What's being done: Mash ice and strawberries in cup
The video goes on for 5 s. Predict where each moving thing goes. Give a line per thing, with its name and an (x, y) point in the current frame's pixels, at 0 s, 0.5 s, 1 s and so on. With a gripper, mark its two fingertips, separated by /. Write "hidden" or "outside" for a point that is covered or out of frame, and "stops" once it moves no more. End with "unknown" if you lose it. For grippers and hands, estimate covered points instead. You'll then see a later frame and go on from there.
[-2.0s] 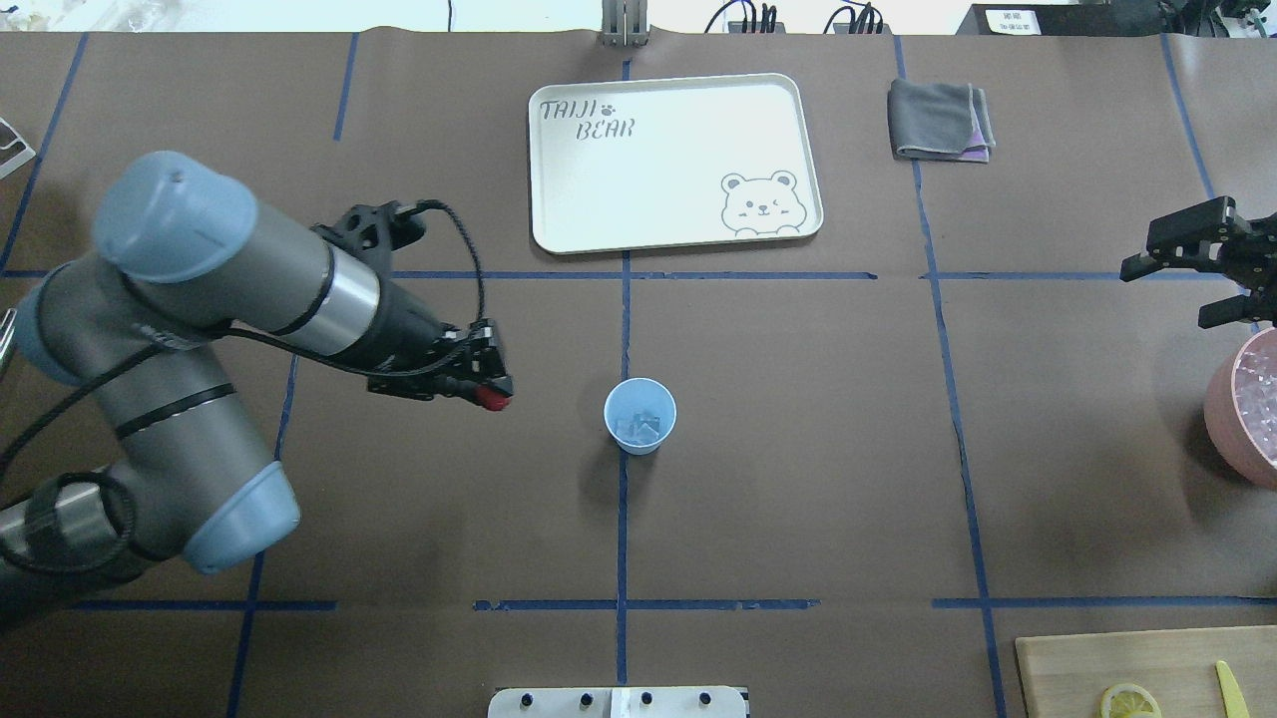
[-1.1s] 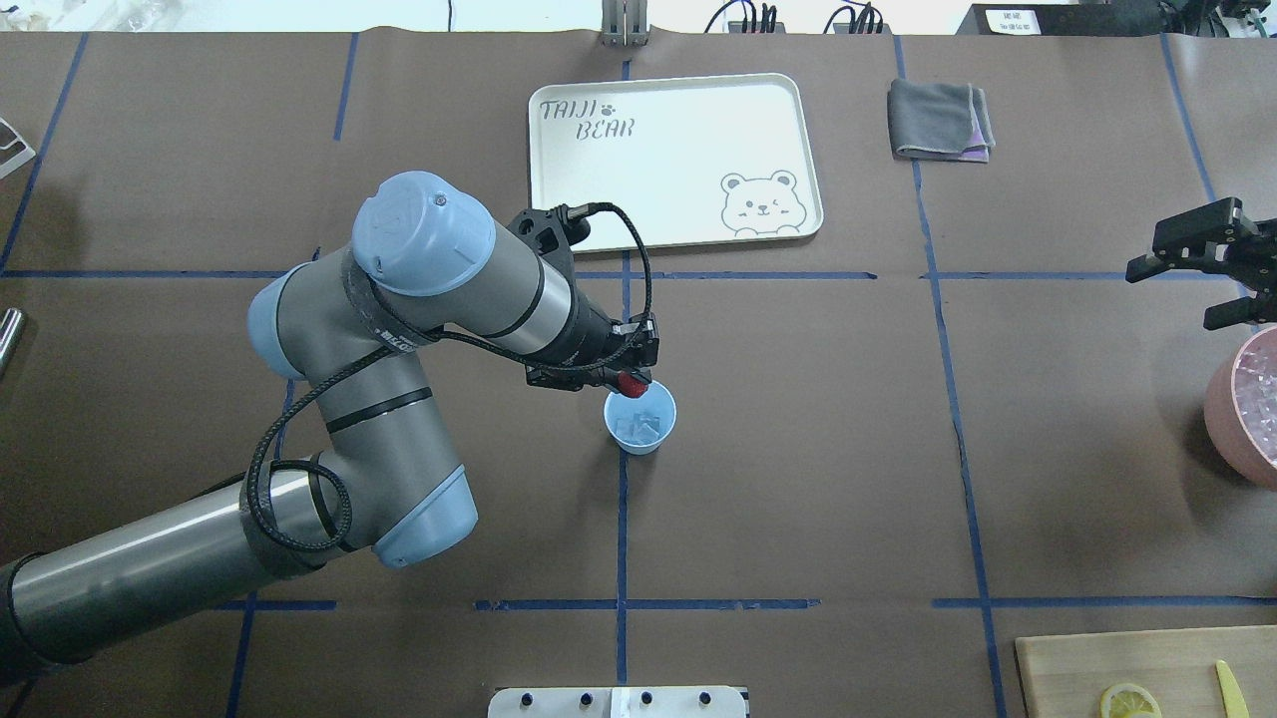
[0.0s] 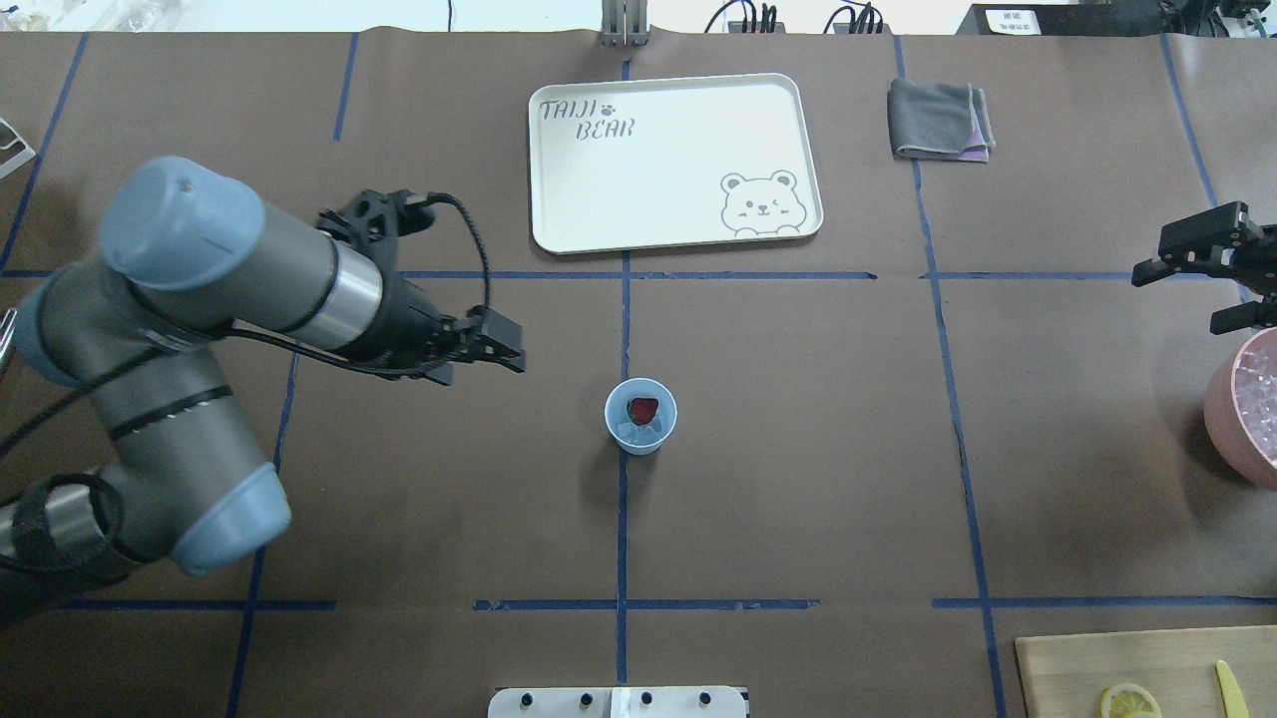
steel muddler with black tip: (6, 343) (6, 343) (6, 343) (6, 343) (6, 343) (6, 343) (6, 343) (6, 343) (6, 343) (7, 347) (37, 348)
robot's left gripper: (453, 376)/(521, 365) (172, 301)/(231, 309) outside/(49, 291) outside/(24, 297) outside/(34, 317) outside/(36, 335) outside/(32, 342) outside/(31, 346) outside/(28, 349) outside/(19, 349) (42, 307)/(62, 310)
robot's right gripper: (1137, 281)/(1210, 324) (1159, 293)/(1234, 332) (1175, 290)/(1251, 330) stops

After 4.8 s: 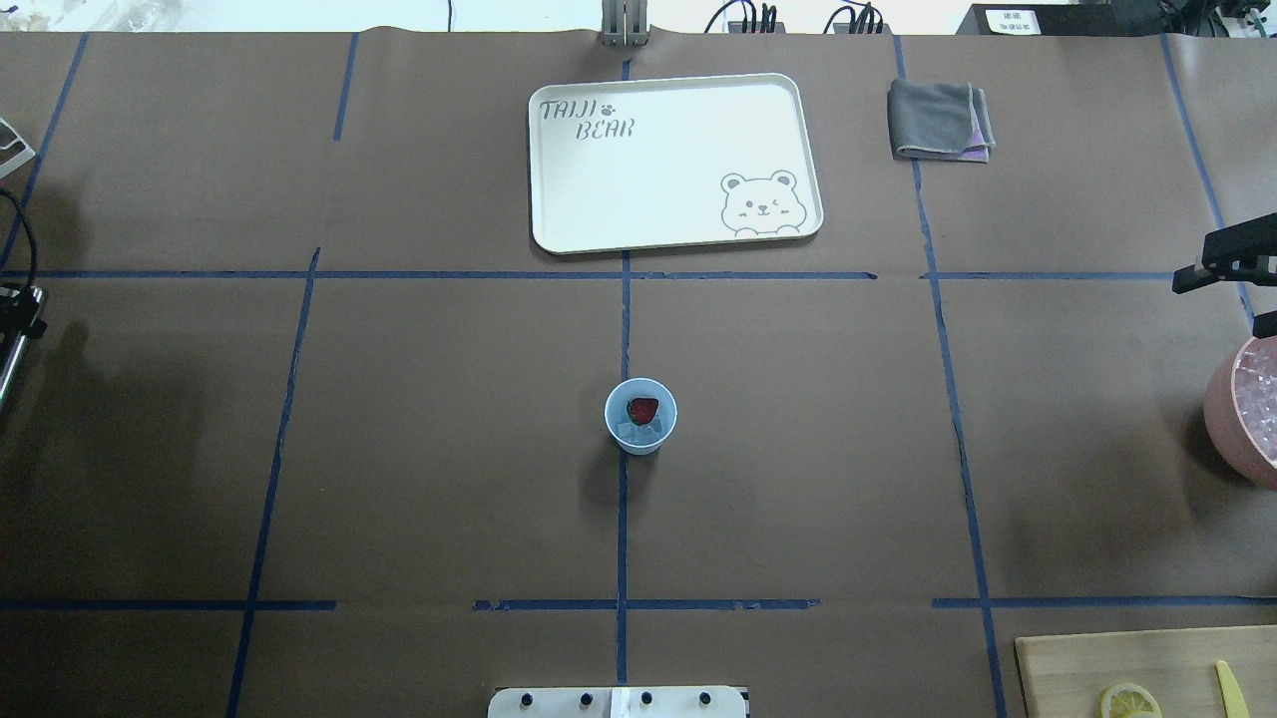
steel muddler with black tip: (10, 361) (102, 327) (291, 313) (405, 301) (585, 304) (653, 332) (671, 340) (676, 350) (675, 361) stops
robot's left gripper: (16, 328)/(38, 331) (118, 276)/(137, 283) (320, 265)/(336, 278) (490, 232)/(507, 250) (604, 258)/(622, 280) (664, 288)/(685, 311) (691, 295)/(712, 318) (691, 317)/(711, 339) (688, 331)/(707, 352) (683, 336)/(702, 357) (675, 343)/(693, 364)
robot's right gripper: (1177, 286)/(1252, 327) (1179, 285)/(1254, 326) (1197, 281)/(1272, 324) (1212, 280)/outside (1213, 279)/outside (1209, 276)/outside (1209, 276)/outside (1216, 273)/outside stops

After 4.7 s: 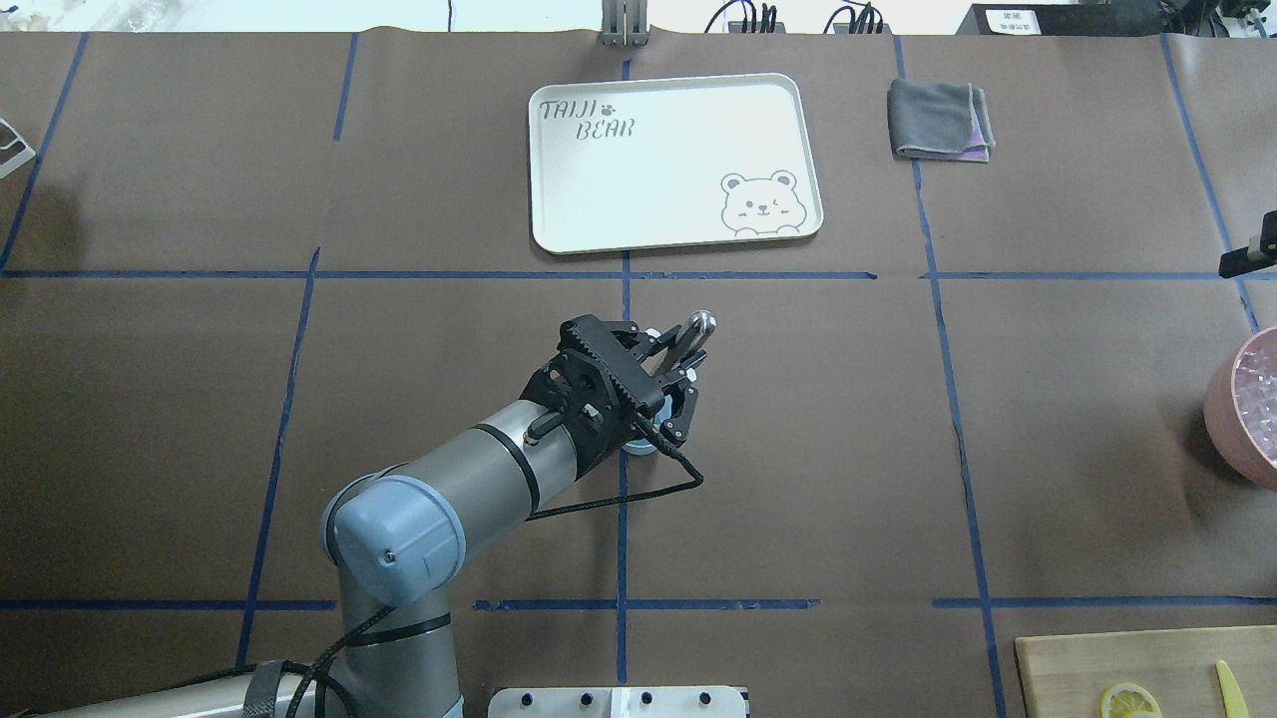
steel muddler with black tip: (672, 367) (674, 366) (675, 364) (676, 360) (631, 323) (481, 257) (314, 246) (159, 250) (73, 317) (46, 374) (44, 407)
robot's left gripper: (680, 340)/(699, 361) (671, 345)/(689, 366) (674, 344)/(692, 365) (695, 318)/(715, 341) (637, 263)/(661, 284) (504, 213)/(527, 232) (352, 152)/(375, 171) (171, 197)/(195, 212) (86, 262)/(110, 272) (52, 327)/(78, 332) (48, 359)/(74, 362)

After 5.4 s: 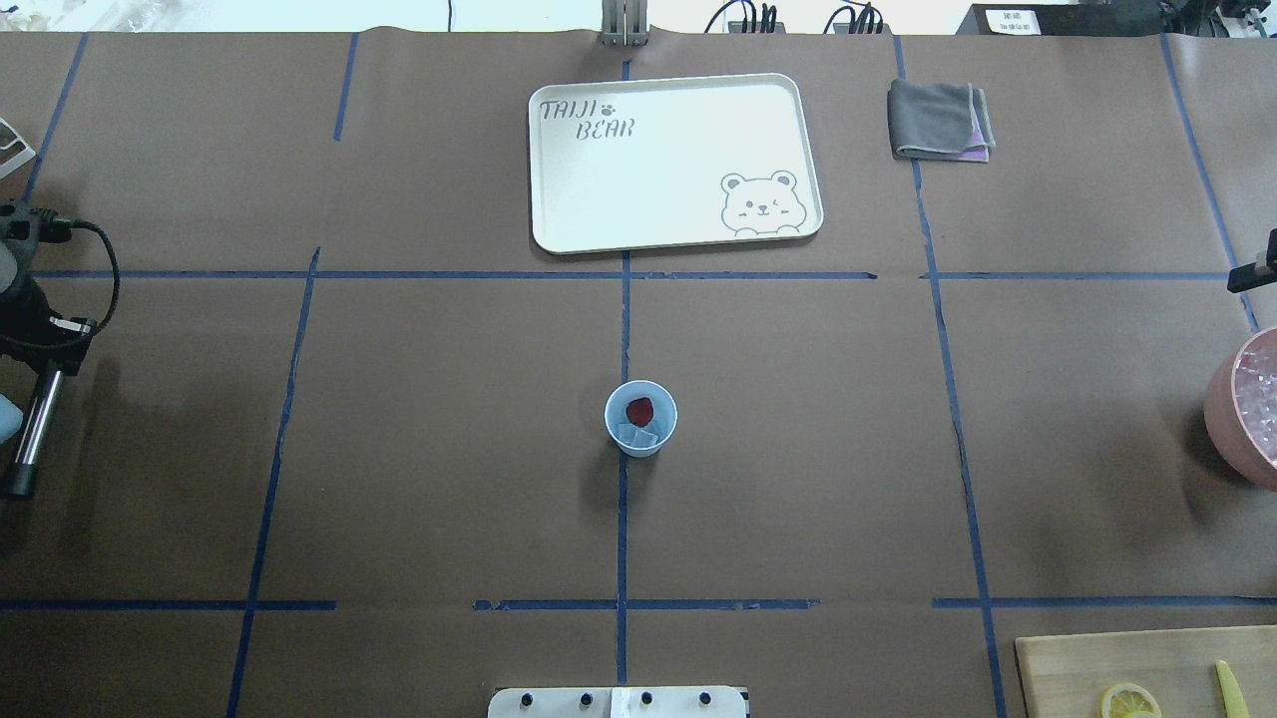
robot's left gripper: (46, 366)/(72, 368) (48, 365)/(74, 367) (54, 363)/(80, 365) (34, 352)/(102, 360) outside/(77, 337) outside outside outside outside outside outside
robot's right gripper: (1232, 285)/outside (1233, 286)/outside (1233, 286)/outside (1233, 286)/outside (1244, 284)/outside outside outside outside outside outside outside

